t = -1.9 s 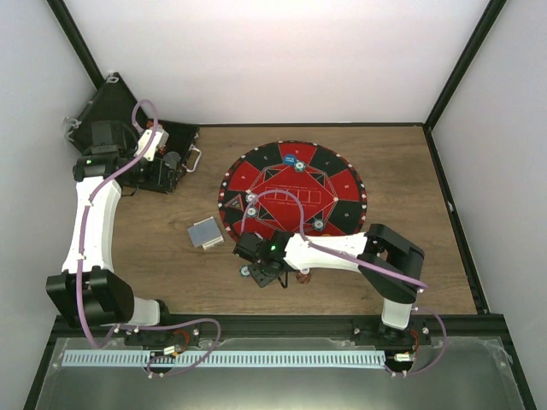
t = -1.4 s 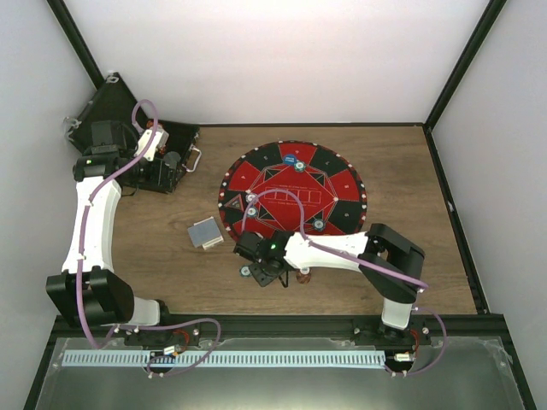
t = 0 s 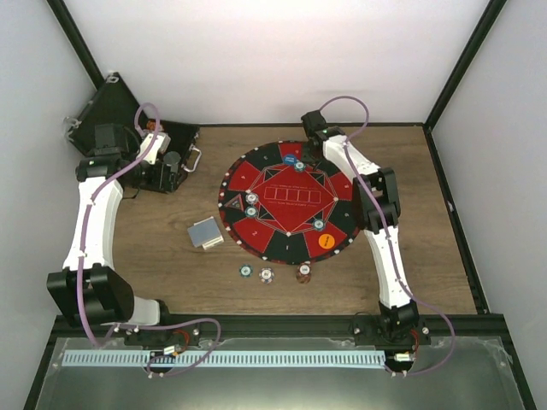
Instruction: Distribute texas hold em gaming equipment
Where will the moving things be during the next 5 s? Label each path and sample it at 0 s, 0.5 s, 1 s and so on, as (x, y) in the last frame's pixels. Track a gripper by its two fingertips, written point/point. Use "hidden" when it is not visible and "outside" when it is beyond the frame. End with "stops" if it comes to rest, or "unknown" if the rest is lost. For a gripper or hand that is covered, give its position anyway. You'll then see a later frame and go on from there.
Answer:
robot's right gripper: (310, 157)/(321, 158) (309, 158)/(321, 159) (306, 154)/(325, 155) (267, 189)/(295, 182) (251, 264)/(278, 250) (251, 270)/(276, 257) (255, 281)/(275, 269) (258, 281)/(273, 272) (260, 279)/(272, 273) (262, 273)/(274, 265) (313, 223)/(326, 222)

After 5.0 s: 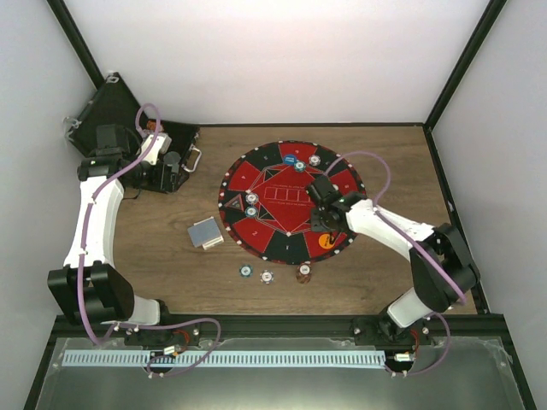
robot's right gripper: (316, 223)/(329, 222) (333, 219)/(346, 221) (327, 220)/(350, 222) (298, 229)/(328, 226) (288, 265)/(315, 256) (294, 271)/(315, 264) (296, 271)/(311, 266) (294, 272)/(311, 266) (296, 271)/(309, 267) (272, 243)/(285, 238) (245, 229)/(257, 224)

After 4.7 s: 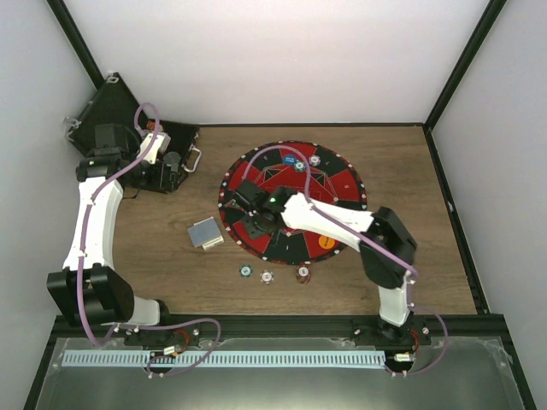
robot's right gripper: (251, 229)/(264, 224) (247, 230)/(258, 225) (243, 229)/(258, 222) (256, 227)/(280, 217) (289, 269)/(317, 258) (290, 272)/(311, 264) (294, 273)/(309, 268) (296, 272)/(309, 267) (289, 251)/(302, 246) (293, 199)/(306, 197) (304, 167)/(316, 166)

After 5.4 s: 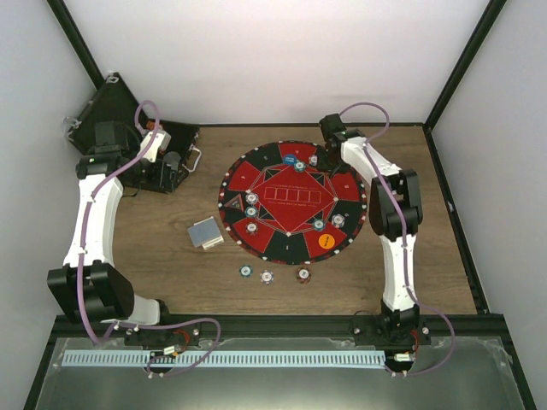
robot's right gripper: (323, 168)/(335, 169) (322, 165)/(333, 166) (320, 165)/(334, 166) (320, 164)/(341, 166) (289, 204)/(317, 200) (284, 247)/(313, 238) (288, 275)/(315, 265) (291, 279)/(311, 271) (297, 279)/(309, 274) (293, 262)/(306, 257) (304, 237)/(317, 235)

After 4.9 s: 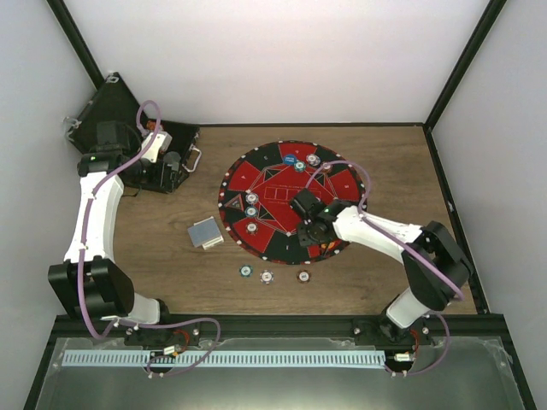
robot's left gripper: (161, 166)/(188, 174) (161, 167)/(188, 176) (162, 170)/(188, 181) (164, 174)/(189, 186) (165, 183)/(189, 197) (181, 210)/(200, 231) (191, 218)/(205, 244) (189, 221)/(201, 248) (189, 222)/(201, 248) (186, 226)/(198, 252) (186, 227)/(197, 254)
robot's right gripper: (304, 237)/(317, 235) (302, 238)/(315, 236) (297, 237)/(318, 233) (291, 224)/(319, 219) (290, 218)/(321, 212) (286, 217)/(317, 211) stops

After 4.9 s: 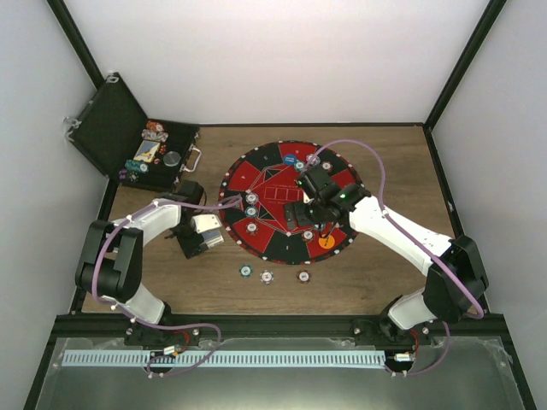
blue-backed deck of cards: (204, 231) (204, 231) (204, 231) (204, 231) (204, 230) (204, 230) (205, 228) (207, 224) (216, 221) (231, 222) (237, 222)
robot's left gripper: (186, 227)/(197, 254) (186, 227)/(197, 253) (187, 226)/(197, 252) (188, 225)/(197, 249) (189, 224)/(198, 248) (192, 227)/(199, 247) (192, 228)/(198, 246) (189, 228)/(195, 246) (210, 216)/(214, 236) (223, 218)/(226, 238) (227, 221)/(229, 242)
robot's right gripper: (285, 217)/(316, 211) (285, 218)/(315, 211) (284, 218)/(314, 212) (284, 218)/(313, 213) (285, 219)/(313, 213) (285, 219)/(312, 214) (285, 222)/(312, 217) (285, 222)/(311, 217) (269, 220)/(294, 217) (253, 225)/(269, 226) (247, 225)/(258, 230)

